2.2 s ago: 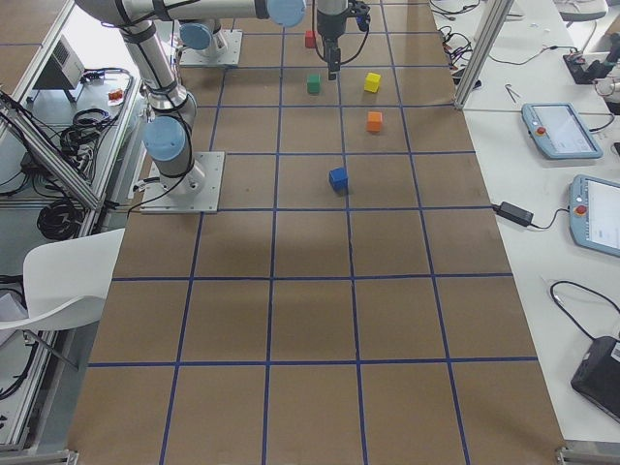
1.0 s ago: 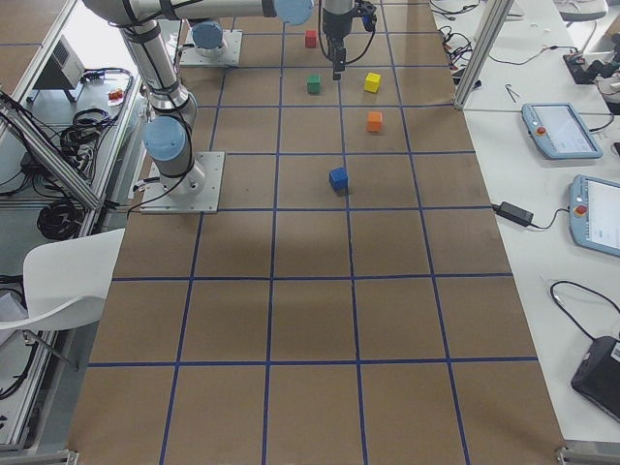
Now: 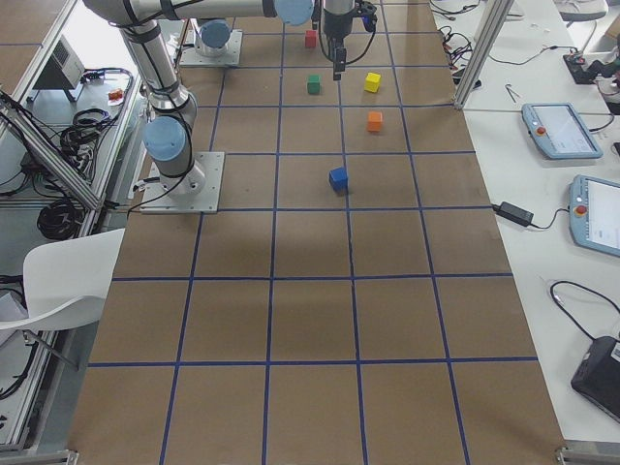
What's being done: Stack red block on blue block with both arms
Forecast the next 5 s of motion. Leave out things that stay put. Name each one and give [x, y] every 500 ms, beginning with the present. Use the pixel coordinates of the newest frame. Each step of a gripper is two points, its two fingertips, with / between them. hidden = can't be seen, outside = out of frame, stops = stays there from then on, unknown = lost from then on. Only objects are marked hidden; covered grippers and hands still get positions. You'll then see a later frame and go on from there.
red block: [311, 39] [311, 39] [311, 39] [318, 46] [330, 58] [343, 71] [338, 84] [331, 98] [323, 111] stops
robot's left gripper: [306, 16]/[308, 25] [304, 23]/[305, 33] [300, 27]/[301, 36] [310, 23]/[310, 30] [331, 25]/[331, 33] [337, 59]/[338, 66] [328, 89]/[329, 98] [317, 101]/[318, 111] [324, 80]/[326, 95] [337, 24]/[340, 37] outside
robot's right gripper: [332, 61]/[337, 80] [332, 61]/[337, 80] [331, 61]/[336, 81] [331, 61]/[336, 81] [331, 61]/[336, 80] [332, 61]/[336, 81] [332, 62]/[336, 82] [331, 63]/[336, 82] [331, 63]/[335, 82] [327, 68]/[326, 88] [318, 76]/[316, 93]

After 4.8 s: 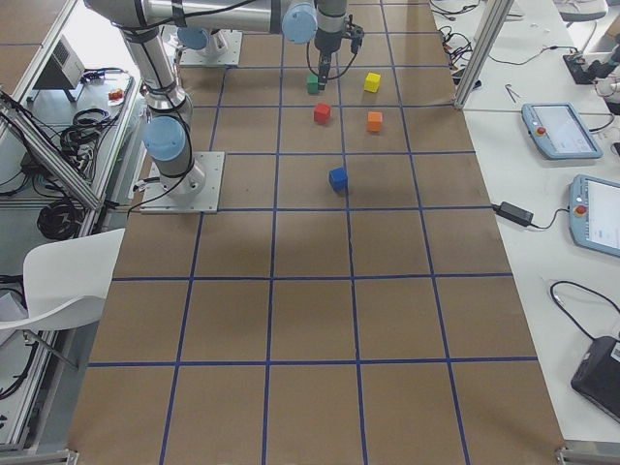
red block: [322, 113] [322, 113] [322, 113] [322, 113] [322, 113] [323, 111] [325, 109] [328, 128] [331, 153] [337, 166] [339, 166]
robot's left gripper: outside/[337, 3] outside outside outside outside/[317, 2] outside/[320, 5] stops
robot's right gripper: [322, 71]/[320, 90] [316, 82]/[314, 99] [316, 90]/[311, 105] [322, 98]/[315, 113] [322, 104]/[316, 118] [323, 108]/[318, 118] [325, 105]/[321, 114] [325, 117]/[326, 127] [329, 150]/[333, 162] [336, 164]/[341, 176] [338, 162]/[343, 173]

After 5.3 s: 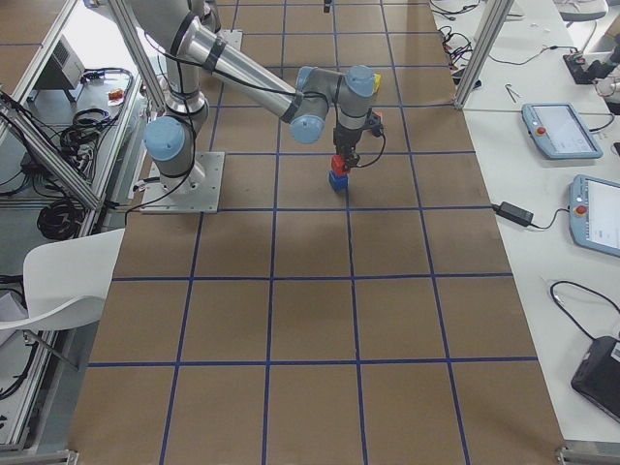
robot's right gripper: [337, 160]/[343, 172] [336, 161]/[342, 172] [336, 161]/[343, 173] [338, 162]/[344, 174] [338, 163]/[344, 174] [336, 163]/[342, 175] [335, 161]/[344, 178] [344, 136]/[353, 155] [338, 79]/[342, 97] [333, 67]/[336, 85] [336, 58]/[337, 78]

